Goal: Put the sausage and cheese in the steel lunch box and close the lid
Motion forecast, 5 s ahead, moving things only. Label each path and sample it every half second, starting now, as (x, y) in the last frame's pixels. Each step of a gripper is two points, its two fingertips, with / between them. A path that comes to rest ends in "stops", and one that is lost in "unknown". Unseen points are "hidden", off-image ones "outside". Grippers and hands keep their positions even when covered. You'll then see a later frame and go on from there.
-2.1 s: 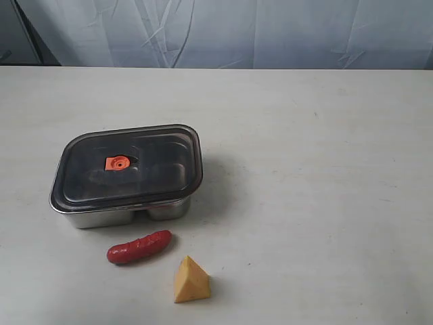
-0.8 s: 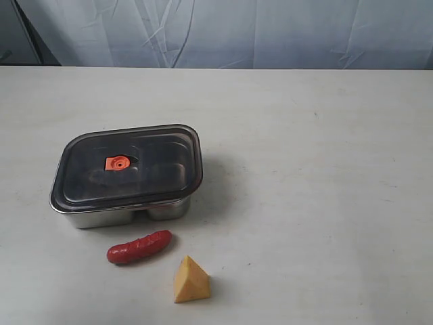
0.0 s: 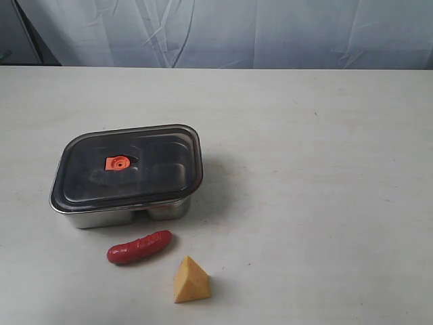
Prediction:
transparent lid with orange valve: (127, 168) (127, 168) (127, 168) (127, 168) (127, 168) (127, 168) (127, 168) (127, 168) (127, 169) (127, 167) (129, 150)
robot's right gripper: outside (333, 18)/(333, 18) (223, 95)/(230, 100) (205, 120)/(219, 134) (188, 130)/(200, 145) (185, 133)/(197, 146) (185, 128)/(197, 142) (187, 134)/(199, 146) (190, 138)/(197, 144) (190, 135)/(193, 139) (187, 110)/(189, 112)

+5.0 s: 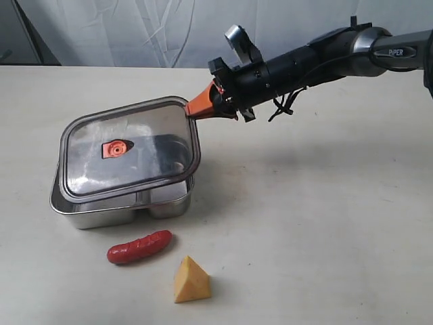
transparent lid with orange valve: (129, 150) (139, 88) (212, 61) (237, 90) (261, 123) (265, 174) (263, 195) stops
red sausage: (139, 247) (139, 247) (139, 247) (139, 247) (139, 247) (139, 247) (139, 247) (139, 247) (139, 248) (139, 254) (115, 232)
robot's right gripper: (187, 110)/(189, 112) (180, 64)/(182, 67) (255, 23)/(258, 23) (276, 41)/(278, 36) (238, 101)/(239, 97) (229, 228)/(229, 228) (157, 243)/(161, 208) (148, 258)/(149, 225) (136, 258)/(137, 226) (137, 276)/(136, 244) (138, 274)/(137, 251)

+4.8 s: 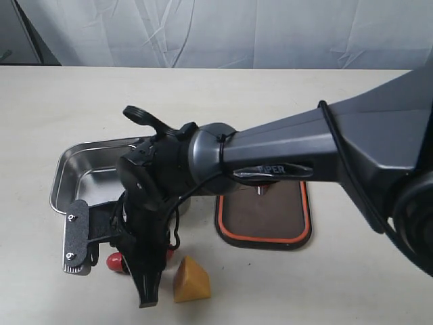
red sausage: (139, 258) (78, 192) (91, 166) (96, 169) (101, 172) (104, 174) stops
robot's right gripper: (140, 276)/(139, 253) (77, 212)/(79, 186) (86, 183)/(90, 160) (85, 189)/(92, 160) (134, 167)/(158, 139) (165, 242)/(202, 223) (161, 256)/(200, 247) (167, 272)/(204, 264) (177, 291)/(213, 283) (171, 288)/(204, 282) (167, 286)/(200, 280)

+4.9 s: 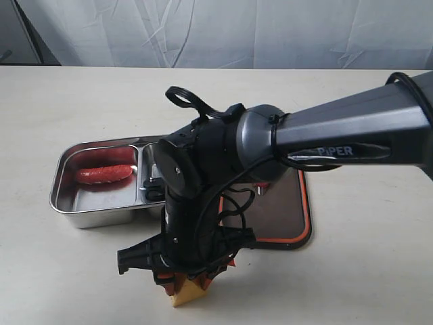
transparent lid with orange valve: (263, 195) (263, 195) (263, 195) (263, 195) (263, 195) (263, 195) (263, 195) (263, 195) (267, 197) (280, 186) (263, 120)
yellow cheese wedge: (187, 286) (178, 265) (173, 225) (176, 138) (166, 156) (165, 170) (172, 180) stops
robot's right gripper: (170, 289)/(202, 284) (164, 277)/(197, 271) (148, 237)/(182, 231) (161, 135)/(191, 133) (155, 158)/(183, 154) (152, 156)/(183, 152) (286, 149)/(314, 149) (286, 178)/(313, 177) (297, 188)/(309, 187) (314, 171)/(321, 169) (303, 96)/(310, 95)

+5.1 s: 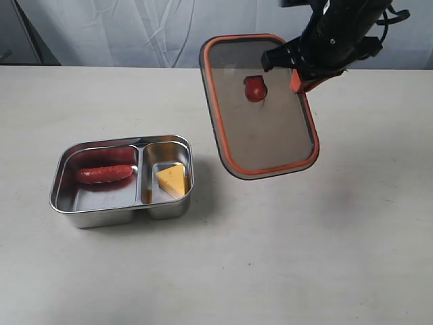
transparent lid with orange valve: (259, 106) (222, 132) (184, 158) (132, 201) (89, 237) (56, 212) (28, 150) (0, 88) (35, 37) (91, 88) (68, 107)
robot's left gripper: outside outside outside (44, 222)/(46, 208) (46, 224)/(50, 218) (24, 190)/(28, 188) outside outside (12, 24)/(23, 39) (90, 78)/(94, 91) (82, 98)/(84, 111)
robot's right gripper: (295, 88)/(303, 87) (259, 103)/(266, 102) (217, 127)/(224, 125) (173, 152)/(180, 147) (119, 196)/(126, 190) (107, 170)/(120, 160) (173, 111)/(210, 85) (248, 64)/(290, 36) (278, 37)/(325, 8) (283, 41)/(331, 13) (288, 43)/(336, 14)

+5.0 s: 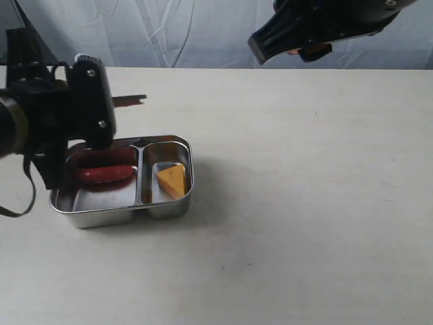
transparent lid with orange valve: (68, 107) (78, 152) (96, 159) (107, 165) (110, 170) (113, 174) (118, 181) (124, 191) (127, 197) stops
yellow cheese wedge: (172, 180) (172, 180) (172, 180) (172, 181) (171, 183) (170, 185) (174, 192) (179, 198) hidden hidden (176, 213)
steel lunch box: (123, 180) (123, 180) (122, 181) (121, 181) (122, 183) (123, 184) (125, 189) (127, 196) (127, 200) stops
robot's left gripper: (82, 98)/(84, 111) (116, 137)/(119, 148) (134, 148)/(135, 158) (143, 166)/(145, 176) (145, 164)/(151, 197) (130, 169)/(137, 206) (133, 180)/(141, 219) (160, 195)/(169, 236) (179, 192)/(190, 234) (195, 166)/(213, 205) (120, 201)/(120, 202)
robot's right gripper: (288, 43)/(336, 14) (293, 42)/(341, 13) (295, 43)/(343, 14) (295, 44)/(343, 14) (297, 40)/(346, 10) (292, 35)/(340, 4) (290, 33)/(338, 3) (289, 33)/(338, 2) (290, 32)/(338, 1) (292, 26)/outside (323, 38)/(342, 24)

